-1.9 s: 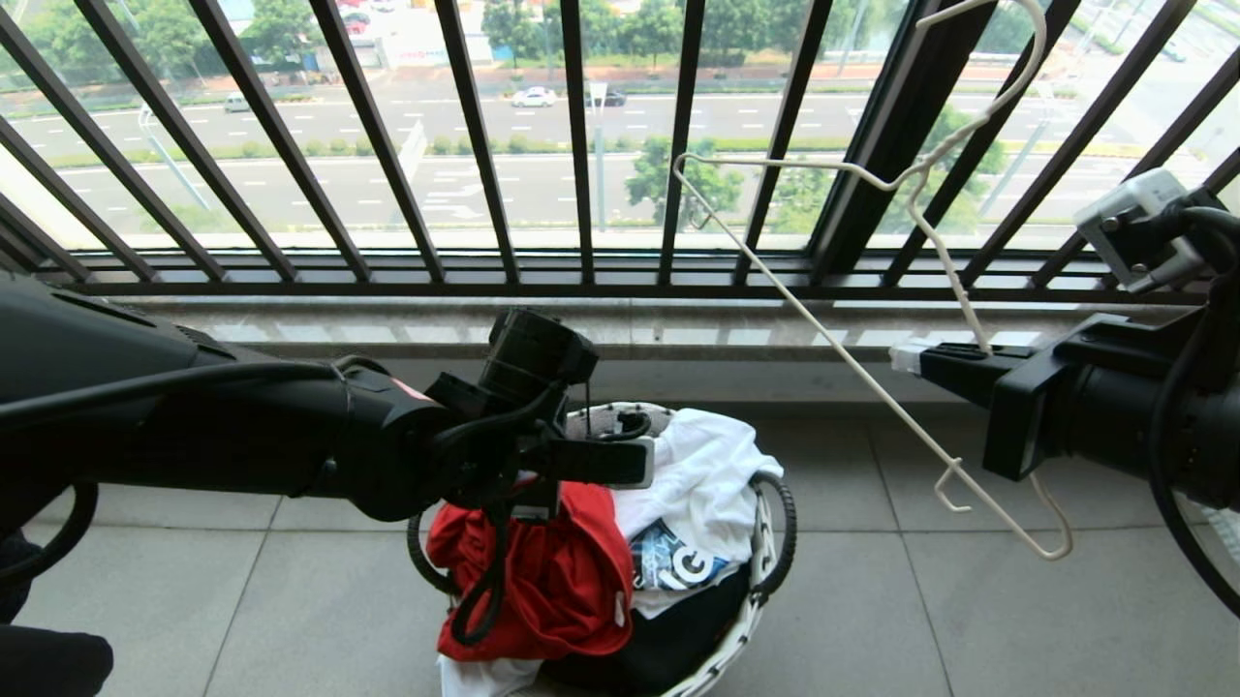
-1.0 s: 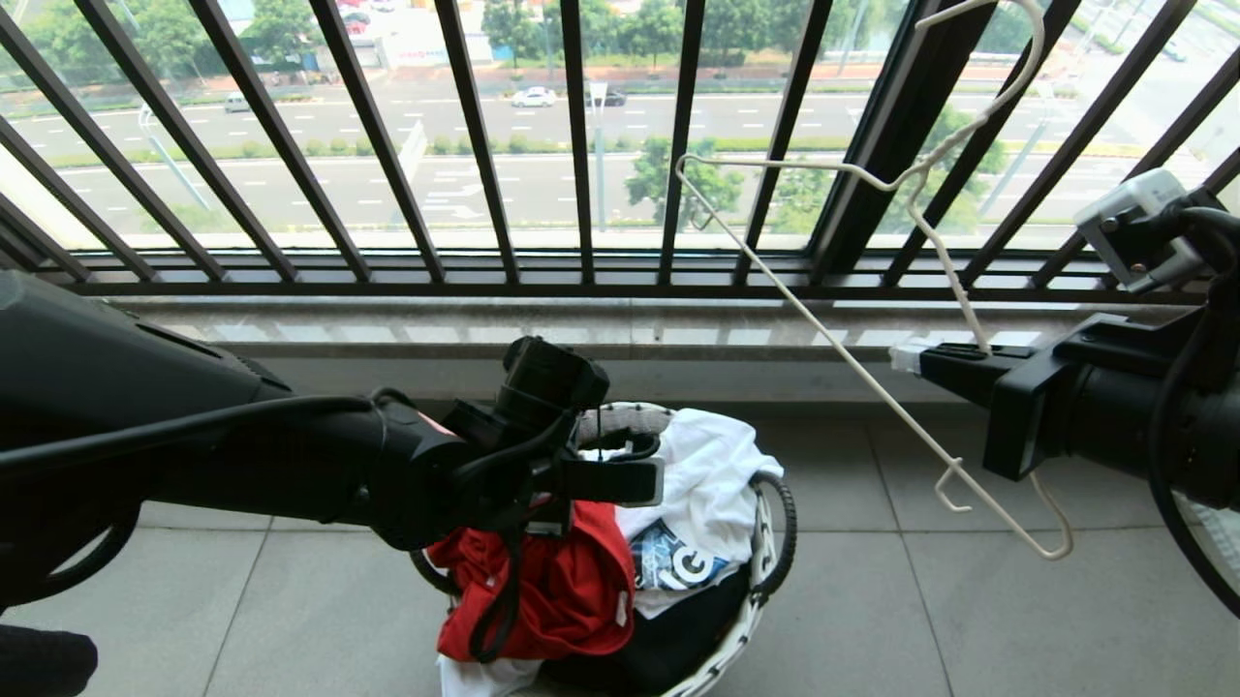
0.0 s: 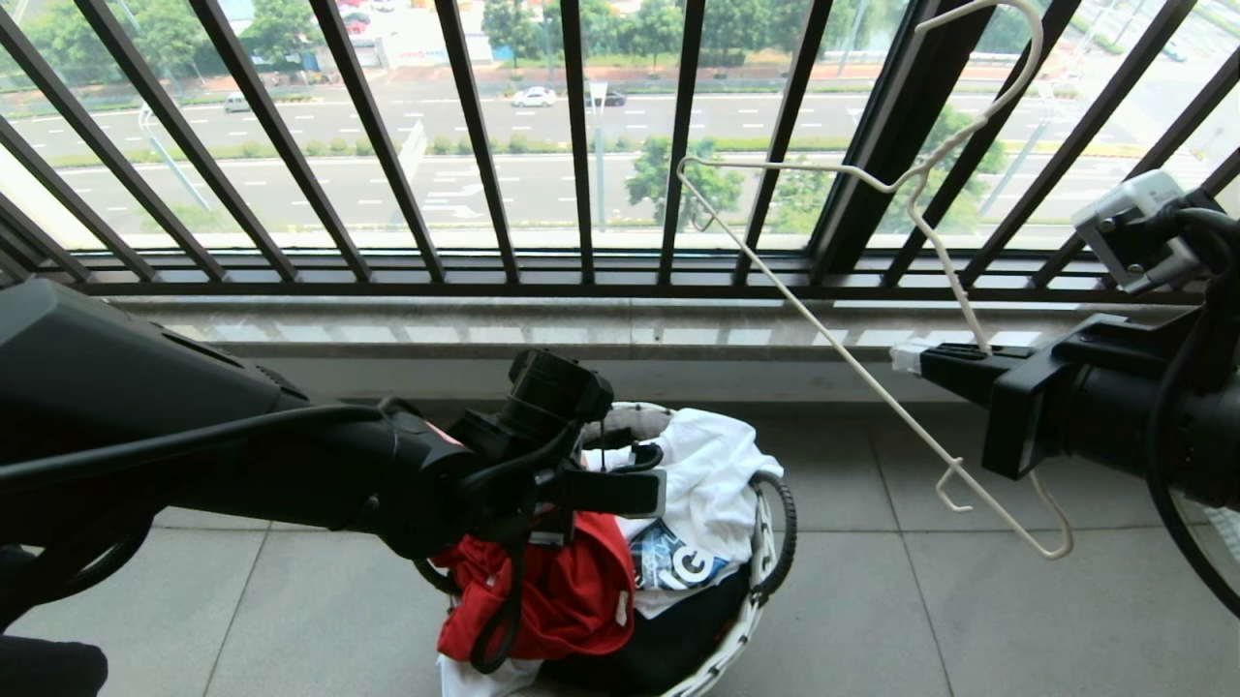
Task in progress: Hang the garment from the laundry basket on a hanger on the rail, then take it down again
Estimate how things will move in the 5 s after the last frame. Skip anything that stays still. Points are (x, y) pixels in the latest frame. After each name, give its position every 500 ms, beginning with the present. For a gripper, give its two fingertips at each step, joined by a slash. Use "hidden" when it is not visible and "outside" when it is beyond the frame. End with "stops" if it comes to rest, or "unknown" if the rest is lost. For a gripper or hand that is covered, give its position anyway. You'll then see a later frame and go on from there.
white wire hanger: (899, 277) (895, 281) (895, 281) (895, 281) (895, 281) (895, 281) (894, 282) (893, 283) (895, 281) (895, 283) (874, 299)
robot's left gripper: (586, 425)/(578, 520) (596, 384)/(595, 478) (593, 404)/(589, 498) (603, 392)/(605, 483) (601, 408)/(600, 499) (603, 408)/(602, 498) (604, 421)/(603, 485) (609, 450)/(609, 453) (603, 473)/(604, 476) (551, 480)/(553, 483) (480, 486)/(482, 489)
robot's right gripper: (904, 352)/(909, 349) (902, 354)/(906, 351) (901, 354)/(906, 351) (902, 353)/(907, 351) (902, 353)/(907, 351) (901, 354)/(906, 352) (900, 355)/(905, 353) (900, 355)/(905, 353) (902, 354)/(907, 351) (904, 352)/(909, 350) (880, 363)/(885, 361)

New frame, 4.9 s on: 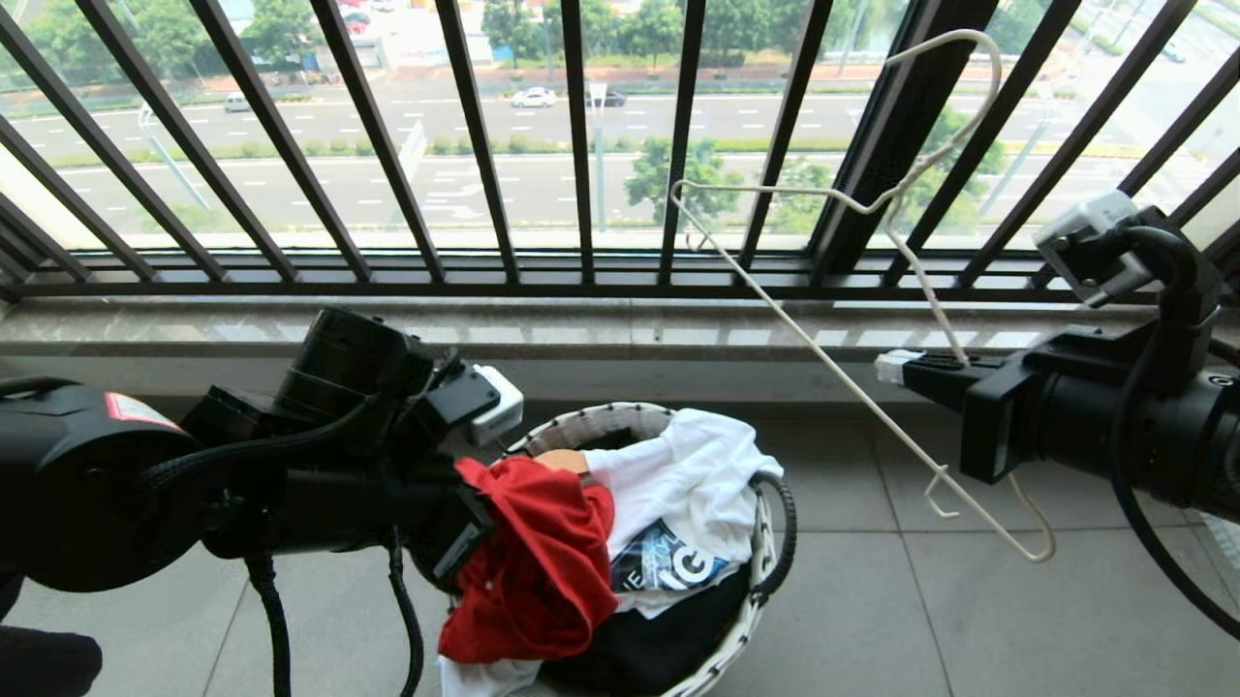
red shirt: (527, 558) (522, 556) (521, 556) (522, 552) (524, 546) (525, 543) (523, 545) (520, 550) (519, 531) (519, 500) (507, 464)
white wire hanger: (880, 296) (858, 307) (859, 309) (860, 309) (860, 308) (860, 308) (860, 308) (859, 309) (862, 340) (868, 384) (892, 388)
robot's left gripper: (495, 500)/(498, 503) (463, 477)/(466, 479) (466, 477)/(469, 480) (473, 461)/(476, 463) (484, 419)/(487, 421) (494, 390)/(497, 391) (499, 391)/(502, 393) (503, 388)/(506, 390) (507, 354)/(510, 356) (491, 276)/(495, 276) (457, 197)/(461, 196)
robot's right gripper: (888, 363)/(893, 361) (867, 369)/(871, 366) (869, 368)/(874, 366) (870, 368)/(875, 365) (870, 367)/(875, 365) (872, 366)/(876, 364) (872, 366)/(876, 364) (871, 367)/(876, 365) (869, 374)/(874, 371) (882, 436)/(885, 433) (915, 455)/(919, 452)

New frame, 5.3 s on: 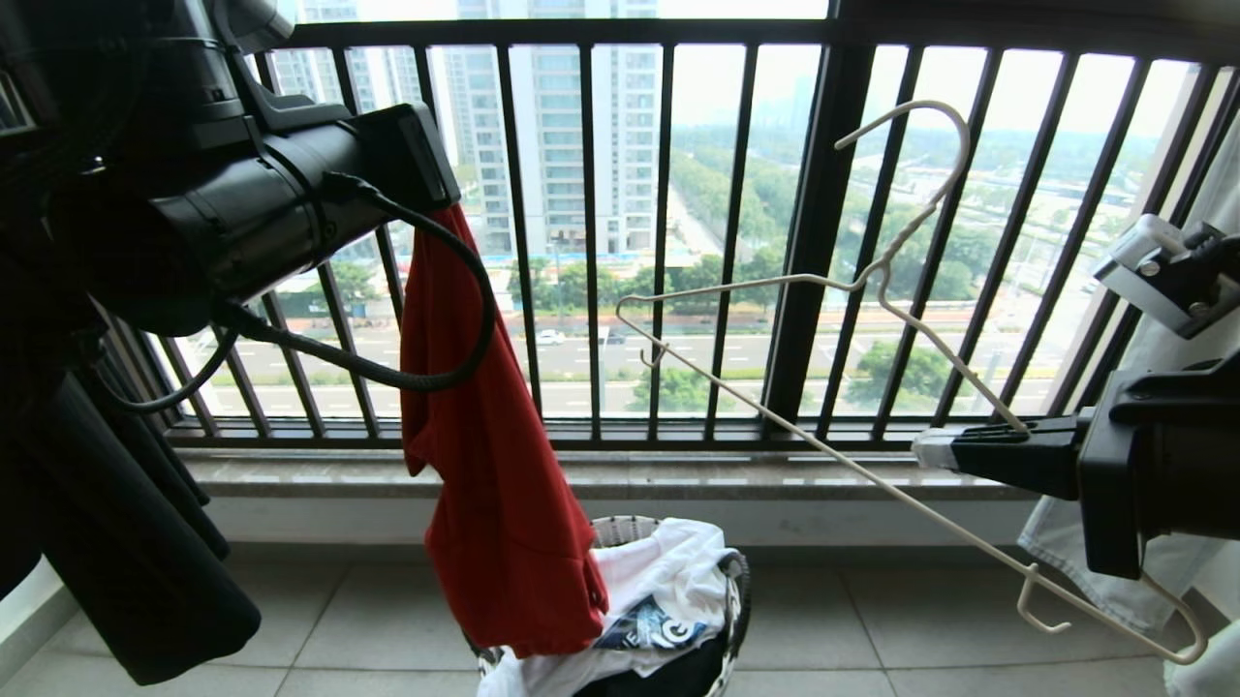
red shirt: (498, 445) (502, 460) (505, 446) (506, 438) (495, 425) (493, 414) (500, 423) (504, 444) (508, 479) (517, 519) (525, 535)
white wire hanger: (905, 385) (912, 391) (819, 506) (718, 548) (668, 540) (699, 504) (751, 462) (801, 413) (832, 409) (841, 451) (806, 466)
robot's left gripper: (427, 145)/(431, 144) (449, 168)/(453, 167) (455, 156)/(459, 155) (448, 139)/(452, 138) (436, 119)/(440, 118) (414, 93)/(418, 91) (409, 91)/(413, 90) (426, 120)/(431, 119) (469, 214)/(473, 213) (490, 271)/(494, 271) (503, 319)/(507, 319)
robot's right gripper: (926, 444)/(930, 440) (930, 456)/(933, 452) (871, 570)/(873, 563) (793, 657)/(795, 649) (694, 603)/(697, 598) (728, 549)/(731, 545) (775, 507)/(779, 503) (819, 448)/(823, 446) (845, 428)/(849, 425) (875, 516)/(878, 511) (840, 519)/(843, 514)

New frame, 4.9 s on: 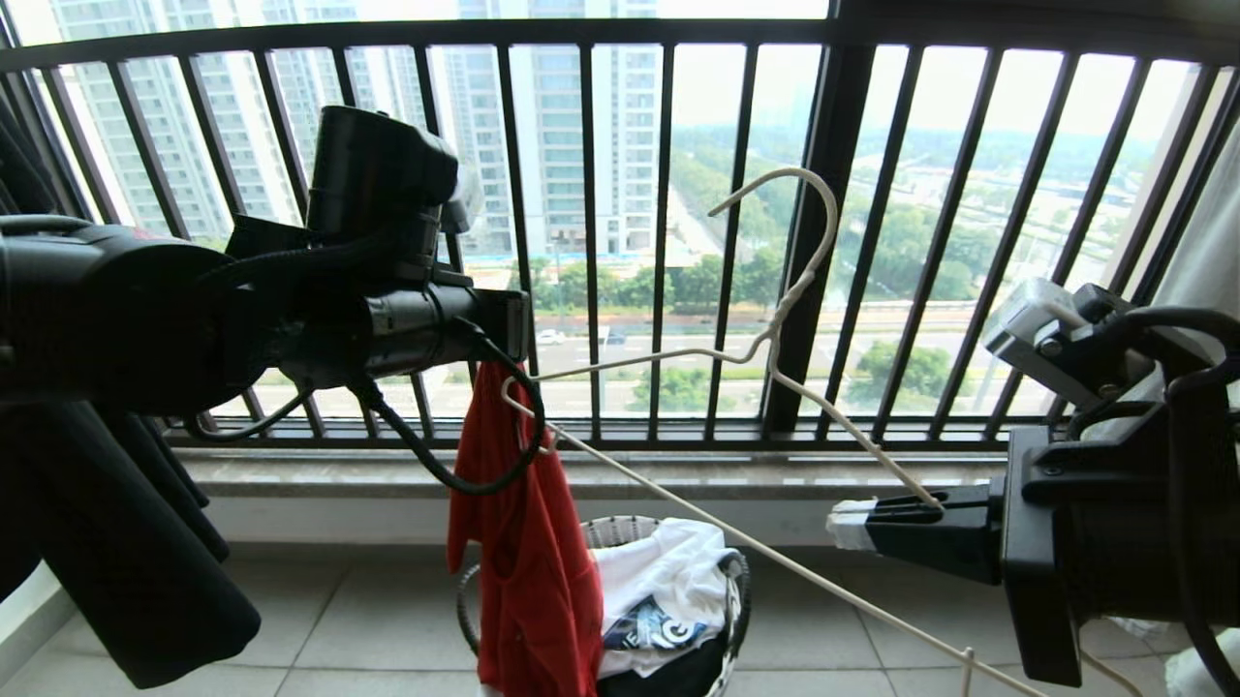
red shirt: (525, 534) (525, 536) (532, 540) (539, 544) (546, 548) (554, 539) (562, 530) (560, 555) (533, 567) (540, 570) (559, 557)
white wire hanger: (808, 467) (801, 463) (808, 461) (817, 459) (825, 457) (822, 477) (820, 498) (830, 504) (806, 513) (796, 488) (784, 477)
robot's left gripper: (502, 315)/(506, 316) (500, 315)/(503, 315) (510, 321)/(514, 322) (527, 333)/(531, 334) (561, 338)/(564, 339) (588, 345)/(591, 347) (603, 326)/(606, 328) (579, 365)/(581, 368) (556, 373)/(559, 377) (598, 387)/(601, 391) (650, 366)/(653, 369)
robot's right gripper: (839, 521)/(842, 516) (833, 517)/(836, 512) (841, 474)/(845, 471) (858, 483)/(861, 479) (864, 510)/(867, 505) (860, 544)/(862, 538) (858, 574)/(859, 567) (872, 558)/(873, 551) (855, 569)/(856, 562) (842, 560)/(843, 554) (821, 522)/(823, 516)

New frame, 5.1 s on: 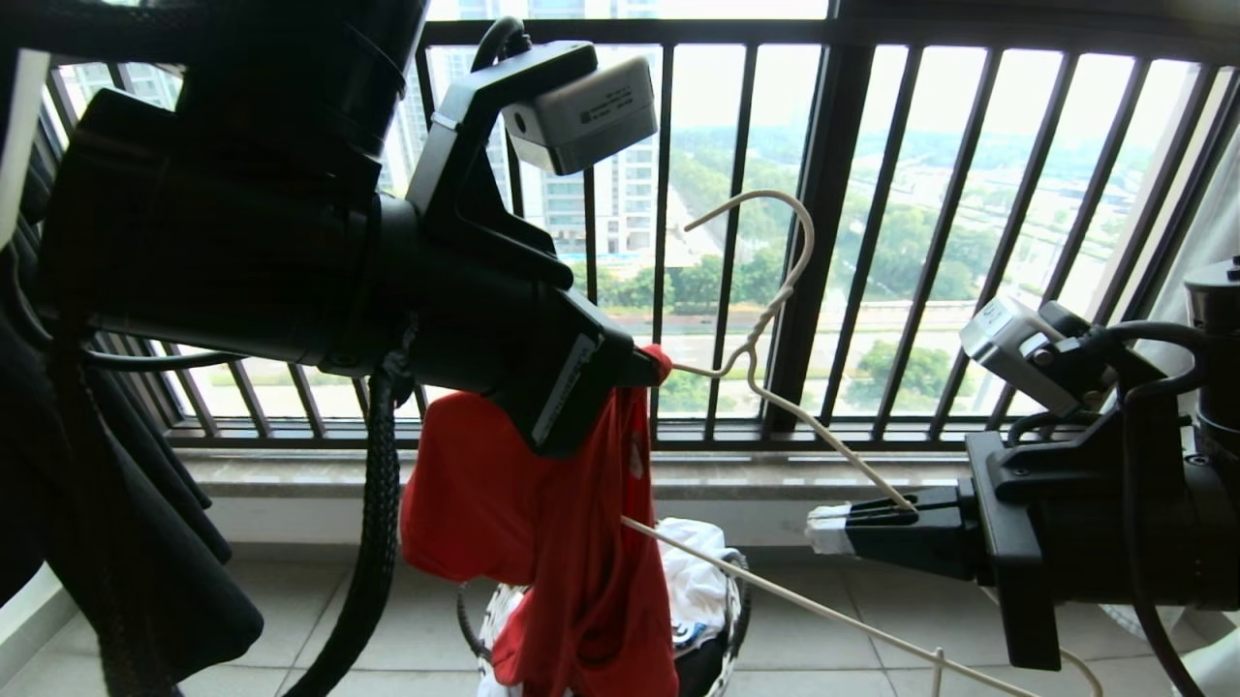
red shirt: (566, 552) (601, 547) (611, 543) (619, 533) (639, 513) (648, 513) (639, 518) (629, 523) (626, 527) stops
white wire hanger: (781, 476) (776, 481) (776, 480) (784, 473) (800, 445) (807, 445) (800, 449) (792, 453) (787, 454) (783, 454) (781, 442)
robot's left gripper: (666, 363)/(670, 367) (743, 352)/(748, 355) (790, 351)/(796, 355) (773, 312)/(779, 316) (767, 281)/(773, 285) (827, 296)/(834, 300) (841, 292)/(861, 305) (786, 256)/(923, 346) (685, 269)/(844, 376) (517, 250)/(654, 331) (515, 292)/(528, 301)

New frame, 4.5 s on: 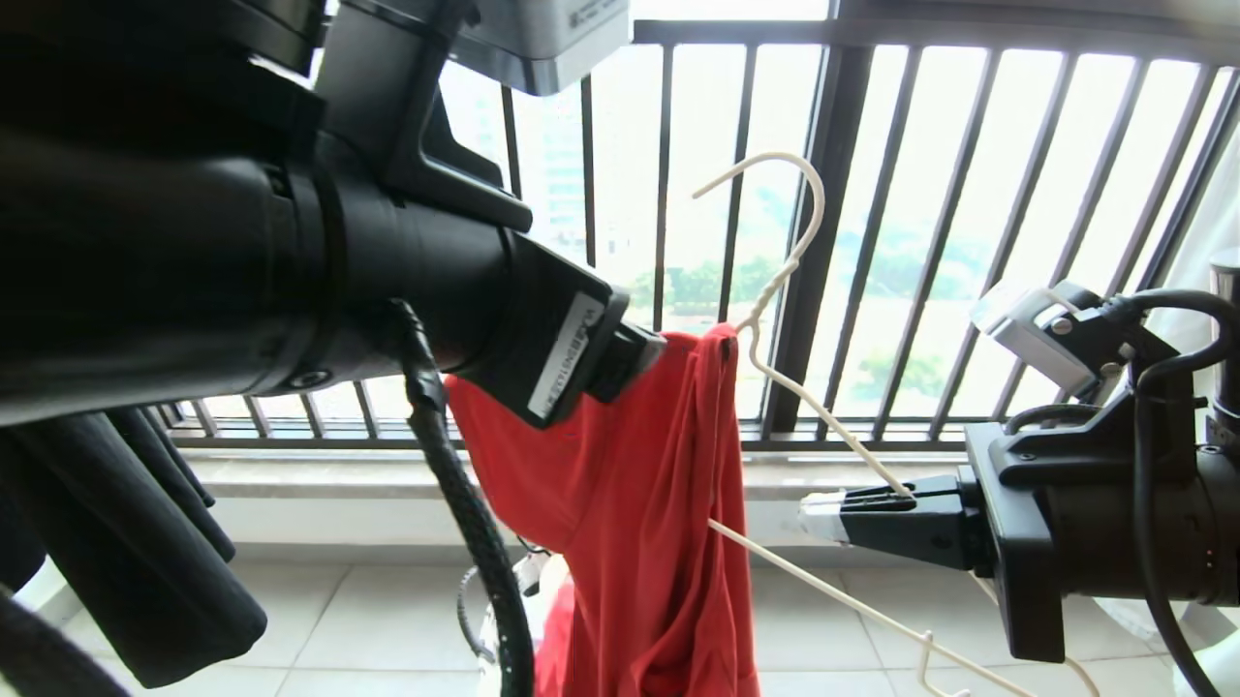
red shirt: (622, 530) (617, 524) (612, 517) (590, 522) (534, 548) (476, 578) (428, 604) (423, 610) (424, 605) (420, 598) (417, 591)
white wire hanger: (783, 455) (781, 443) (780, 430) (760, 430) (703, 455) (658, 481) (637, 515) (644, 515) (653, 501) (659, 487) (666, 472)
robot's left gripper: (522, 250)/(664, 335) (510, 286)/(535, 303) (552, 312)/(555, 315) (495, 331)/(497, 334) (369, 391)/(368, 396) (288, 414)/(286, 421) (298, 484)/(278, 534) (415, 435)/(382, 582) (459, 461)/(418, 673) (510, 450)/(485, 676) (542, 445)/(526, 678)
robot's right gripper: (808, 512)/(809, 507) (808, 511)/(810, 506) (812, 513)/(813, 508) (791, 498)/(792, 492) (766, 538)/(765, 531) (758, 581)/(755, 572) (742, 614)/(739, 604) (755, 630)/(751, 619) (775, 626)/(771, 614) (787, 614)/(782, 602) (793, 603)/(788, 591)

